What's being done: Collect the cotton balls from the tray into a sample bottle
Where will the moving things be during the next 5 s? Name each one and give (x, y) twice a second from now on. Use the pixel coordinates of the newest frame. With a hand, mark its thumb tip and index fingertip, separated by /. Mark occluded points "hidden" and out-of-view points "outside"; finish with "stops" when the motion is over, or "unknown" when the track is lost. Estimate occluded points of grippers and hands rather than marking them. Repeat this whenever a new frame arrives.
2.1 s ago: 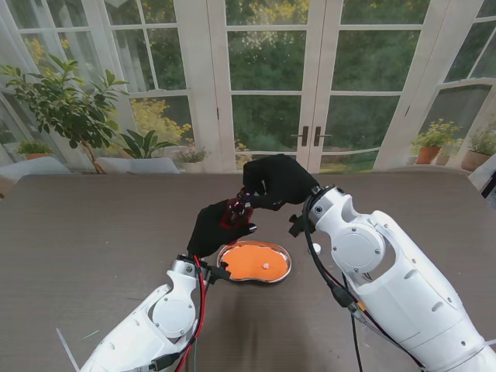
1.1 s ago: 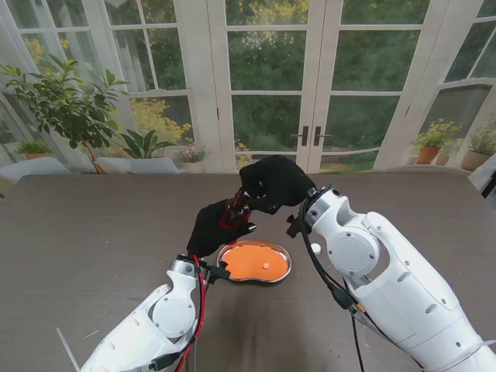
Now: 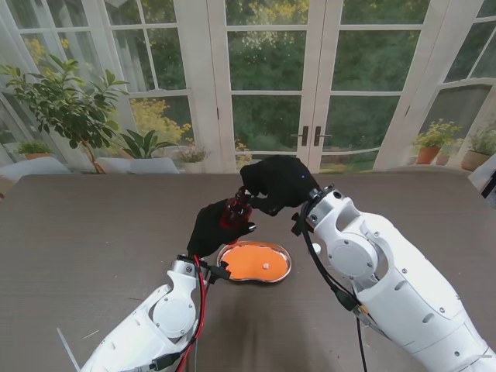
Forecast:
right black-gloved robot hand: (250, 203)/(246, 192) (247, 203)/(242, 192) (247, 208)/(240, 195) (249, 212)/(241, 197) (250, 214)/(241, 197) (254, 218)/(244, 201) (258, 224)/(248, 208) (260, 220)/(253, 205) (264, 220)/(258, 205) (266, 229)/(261, 215) (263, 243)/(258, 232)

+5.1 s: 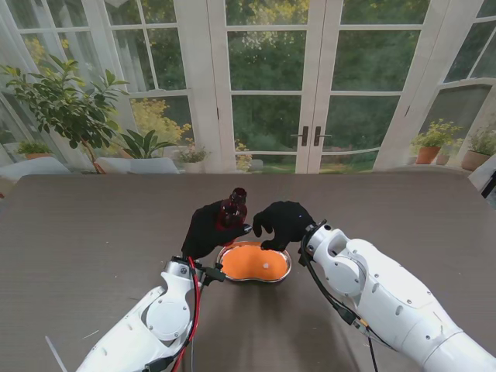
right black-gloved robot hand: (262, 246)/(257, 235) (263, 253)/(258, 242) (264, 260)/(260, 250) (266, 266)/(262, 255) (266, 268)/(262, 257) (266, 268)/(262, 258) stops

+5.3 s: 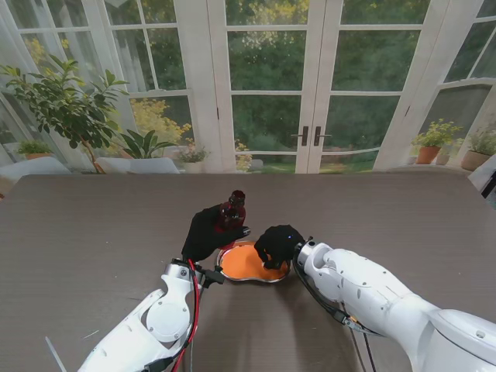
small white cotton ball: (264, 265) (264, 263) (264, 249) (270, 226) (276, 202) (267, 197) (254, 196) (250, 198) stops
right black-gloved robot hand: (265, 267)/(264, 261) (265, 264)/(264, 259) (264, 251)/(263, 245) (270, 228)/(271, 221) (277, 204)/(279, 197) (268, 199)/(270, 192) (255, 198)/(257, 192) (251, 200)/(252, 193) stops

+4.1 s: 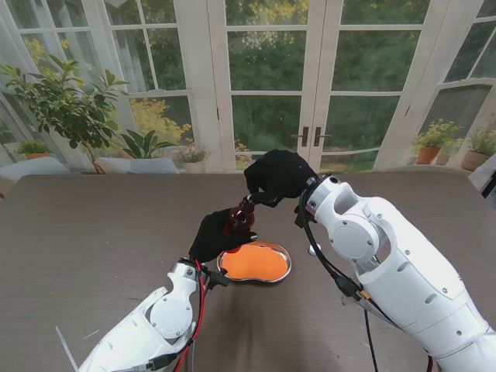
right black-gloved robot hand: (250, 199)/(252, 192) (251, 200)/(252, 193) (251, 201)/(251, 194) (251, 202)/(250, 194) (253, 199)/(249, 189) (263, 186)/(265, 177) (292, 207)/(292, 190) (302, 234)/(299, 217) (310, 247)/(307, 232) (315, 253)/(312, 239) (315, 255)/(312, 241)

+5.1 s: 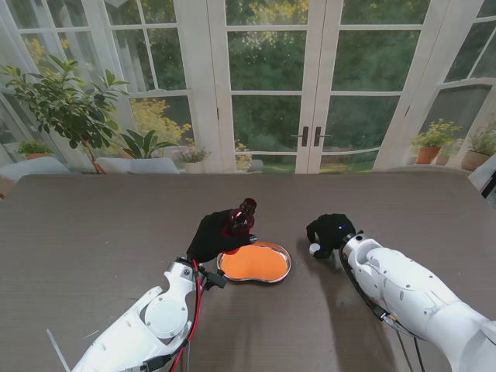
white bottle cap: (315, 249) (315, 249) (315, 250) (314, 251) (314, 252) (313, 252) (312, 252) (311, 253) (309, 247) (305, 235) (296, 220)
right black-gloved robot hand: (315, 255)/(312, 241) (315, 256)/(313, 242) (315, 256)/(313, 243) (314, 257)/(313, 244) (313, 257)/(312, 245) (312, 258)/(312, 245) (311, 258)/(311, 245) (309, 258)/(309, 246) (307, 252)/(309, 240) (303, 240)/(307, 228) (293, 226)/(299, 213)

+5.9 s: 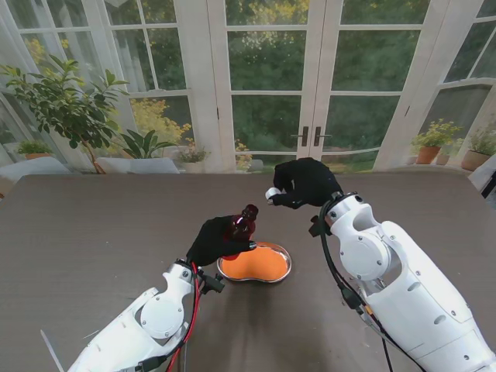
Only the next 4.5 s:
white bottle cap: (273, 195) (266, 200) (259, 206) (253, 211) (252, 210) (251, 212) stops
right black-gloved robot hand: (270, 201)/(277, 188) (263, 206)/(270, 193) (257, 212)/(263, 199) (252, 217)/(256, 204) (250, 216)/(255, 203) (249, 218)/(254, 205) (248, 220)/(253, 207) stops

